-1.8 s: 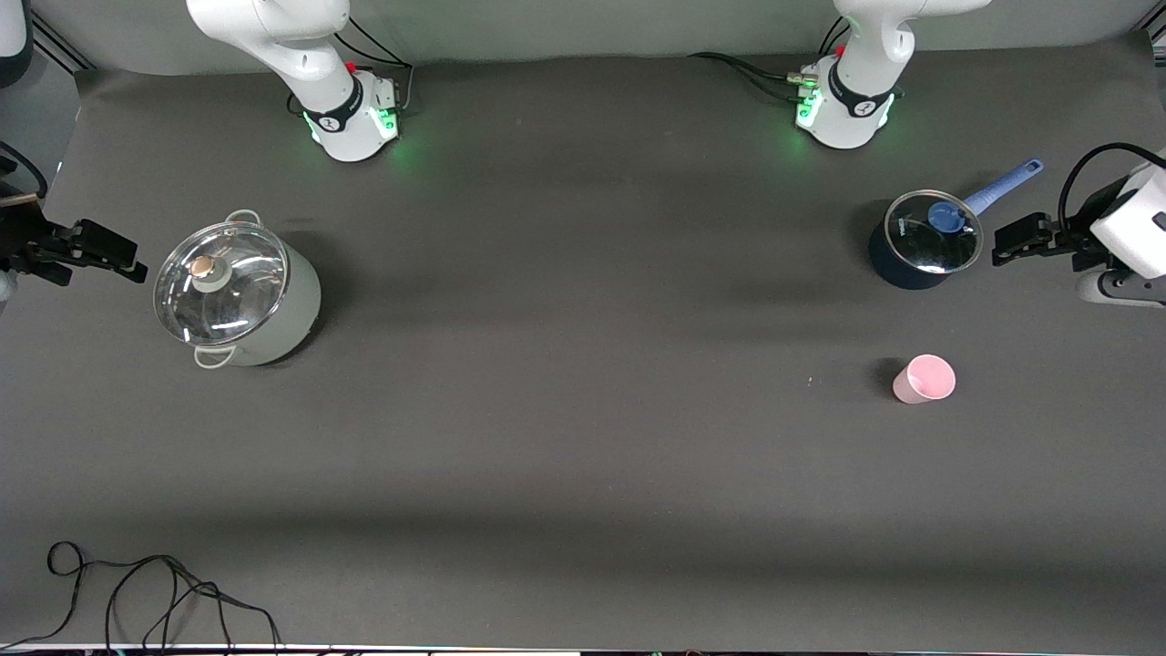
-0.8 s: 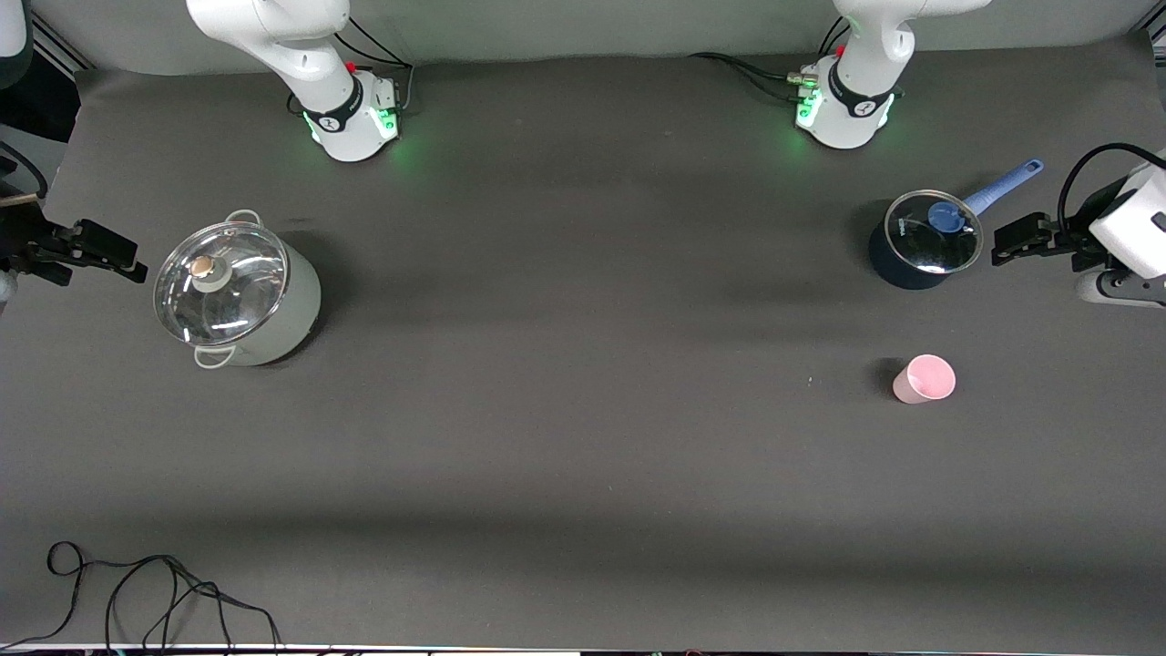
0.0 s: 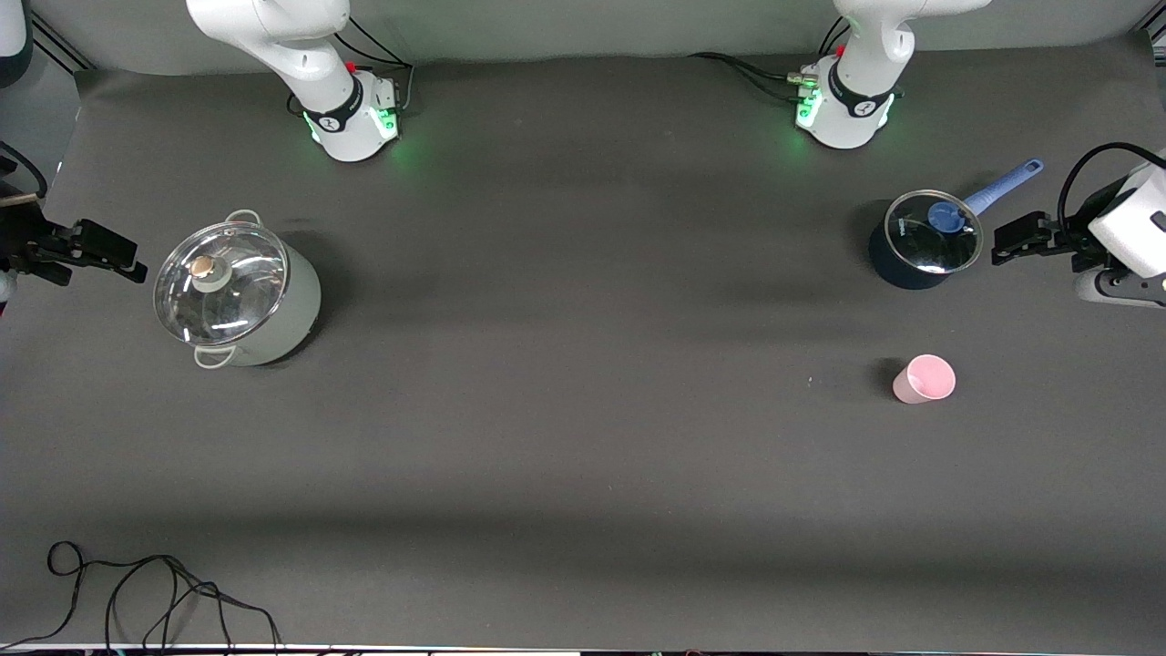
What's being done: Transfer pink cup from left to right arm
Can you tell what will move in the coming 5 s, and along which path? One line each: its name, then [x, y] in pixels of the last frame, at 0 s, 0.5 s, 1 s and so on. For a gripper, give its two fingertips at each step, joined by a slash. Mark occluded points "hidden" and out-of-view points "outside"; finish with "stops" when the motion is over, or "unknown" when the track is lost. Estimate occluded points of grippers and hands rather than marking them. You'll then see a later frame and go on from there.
robot's left gripper: [1000, 255]/[1074, 261] [1000, 255]/[1074, 261] [1000, 255]/[1074, 261] [1008, 255]/[1082, 263] [1060, 265]/[1123, 294] [1101, 275]/[1146, 323] [1069, 301]/[1095, 352] [1015, 323]/[1036, 373] [977, 337]/[997, 385] [934, 347]/[953, 394] [909, 358]/[927, 404]

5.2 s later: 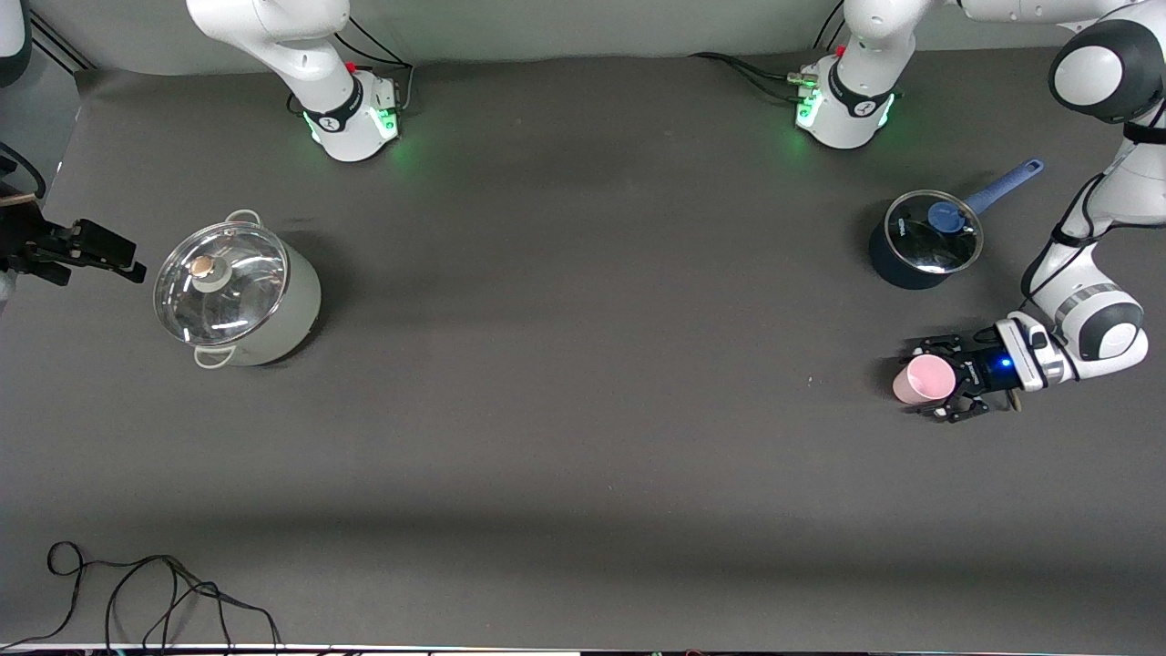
pink cup: [924, 379] [925, 385] [917, 402] [865, 431] [798, 462] [736, 480] [660, 488] [553, 446] [494, 393] [483, 385] [483, 384]
robot's left gripper: [905, 361]/[923, 407] [900, 374]/[912, 406] [894, 389]/[907, 423] [836, 417]/[847, 454] [770, 455]/[783, 496] [715, 477]/[734, 520] [636, 481]/[662, 524] [527, 448]/[560, 490] [467, 399]/[501, 441] [459, 392]/[493, 434] [459, 392]/[492, 434]
robot's right gripper: [71, 278]/[140, 276] [71, 278]/[140, 276] [71, 278]/[140, 276] [71, 278]/[141, 276] [71, 278]/[141, 276] [71, 278]/[141, 276] [71, 278]/[141, 276] [92, 278]/[156, 278] [97, 245]/[132, 287] [161, 228]/[177, 282] [307, 268]/[330, 327]

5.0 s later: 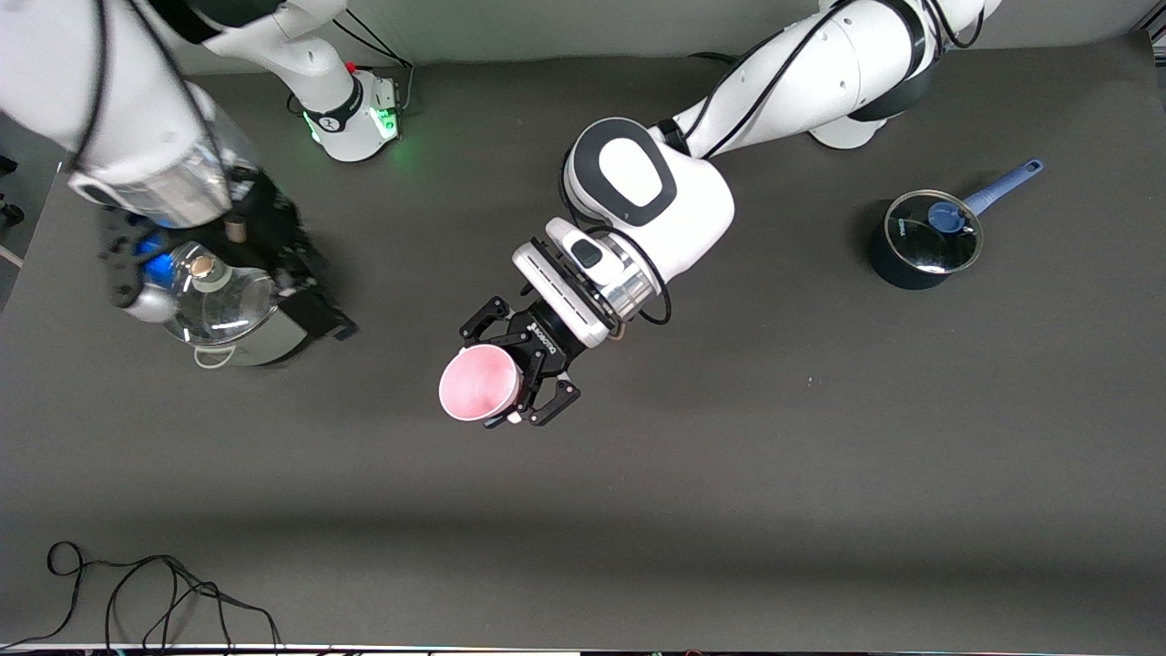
robot's right gripper: [318, 271]/[342, 331] [376, 280]/[402, 336] [411, 313]/[438, 368] [439, 351]/[468, 405] [450, 340]/[484, 391] [443, 331]/[482, 380] [430, 330]/[470, 378] [435, 339]/[466, 374] [446, 354]/[456, 365] stops

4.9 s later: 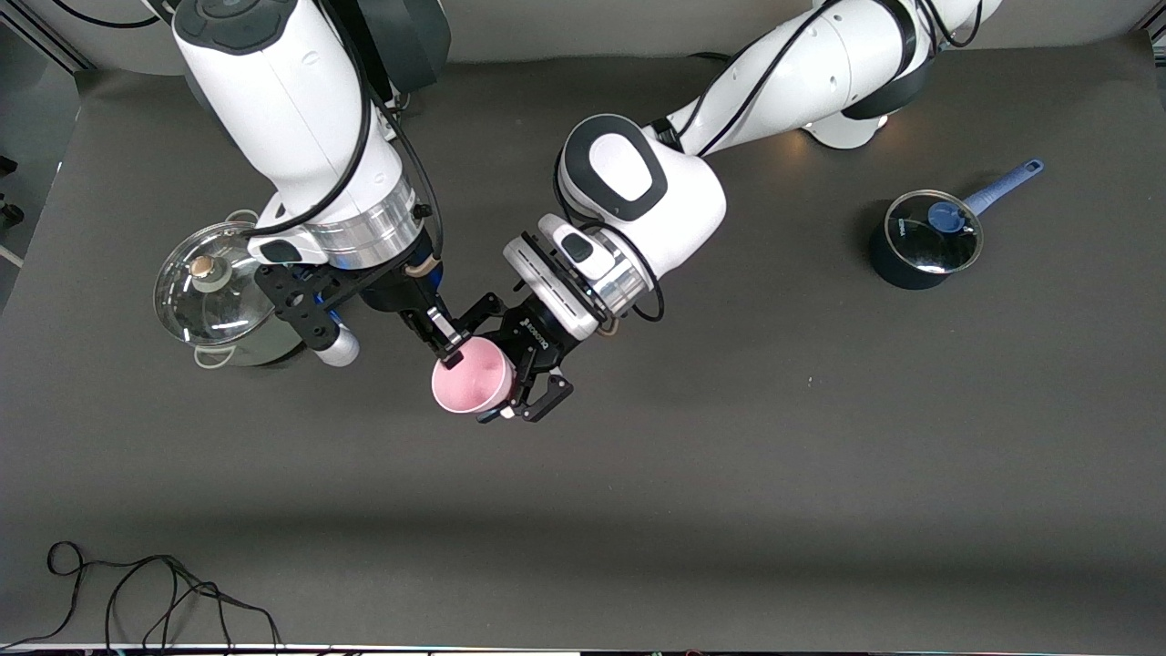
pink cup: [475, 377] [457, 386] [439, 395] [408, 401] [370, 408] [283, 407] [165, 399] [109, 395] [156, 452] [216, 455] [256, 457]
robot's left gripper: [452, 388]/[485, 429] [463, 390]/[511, 447] [472, 400]/[520, 456] [543, 464]/[593, 521] [631, 500]/[671, 564] [780, 494]/[808, 560] [906, 439]/[922, 502] [1021, 395]/[1049, 460] [1069, 356]/[1131, 409] [1061, 324]/[1140, 348] [1025, 303]/[1107, 308]
robot's right gripper: [450, 359]/[453, 363] [439, 367]/[441, 369] [413, 375]/[415, 377] [379, 380]/[381, 383] [357, 382]/[359, 384] [292, 398]/[294, 401] [132, 391]/[135, 392] [61, 391]/[65, 392] [114, 453]/[117, 453] [191, 462]/[194, 462] [231, 460]/[234, 459]

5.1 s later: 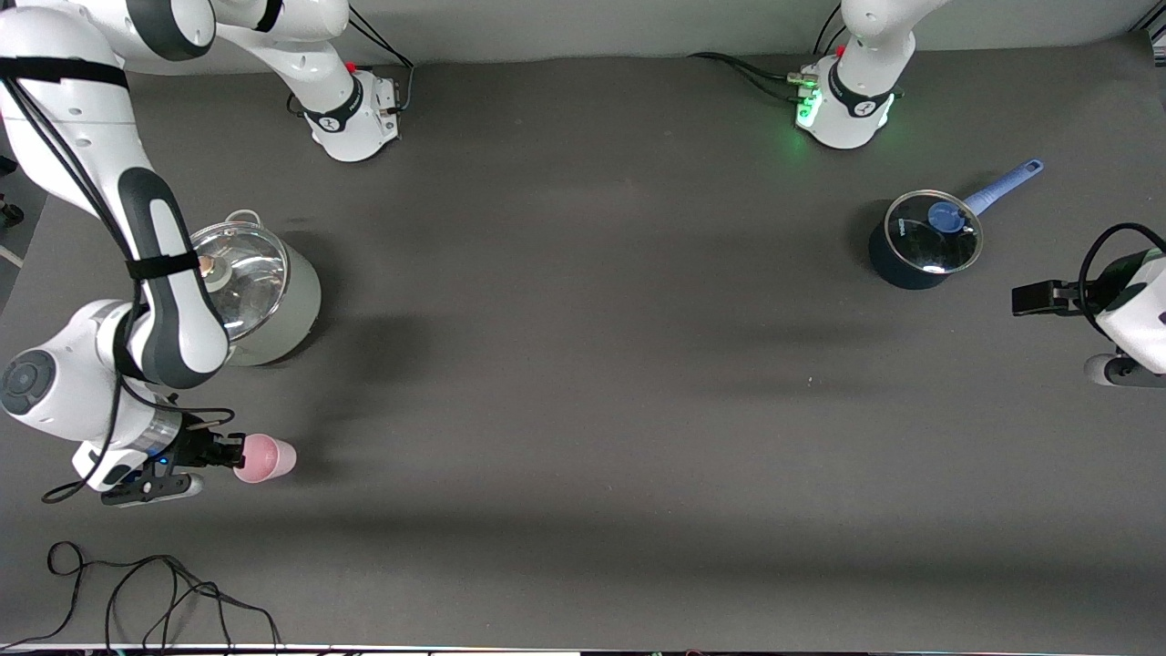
robot's left gripper: [1023, 304]/[1105, 306] [1005, 304]/[1086, 304] [999, 299]/[1078, 294] [973, 284]/[1051, 281] [975, 274]/[1055, 278] [971, 274]/[1048, 283] stops
robot's right gripper: [237, 463]/[239, 462] [239, 471]/[241, 471] [230, 472]/[247, 469] [204, 465]/[253, 456] [151, 428]/[207, 415] [87, 324]/[149, 320] [102, 285]/[164, 289] [102, 270]/[166, 274] [100, 273]/[165, 272] [102, 278]/[166, 277] [96, 284]/[161, 283]

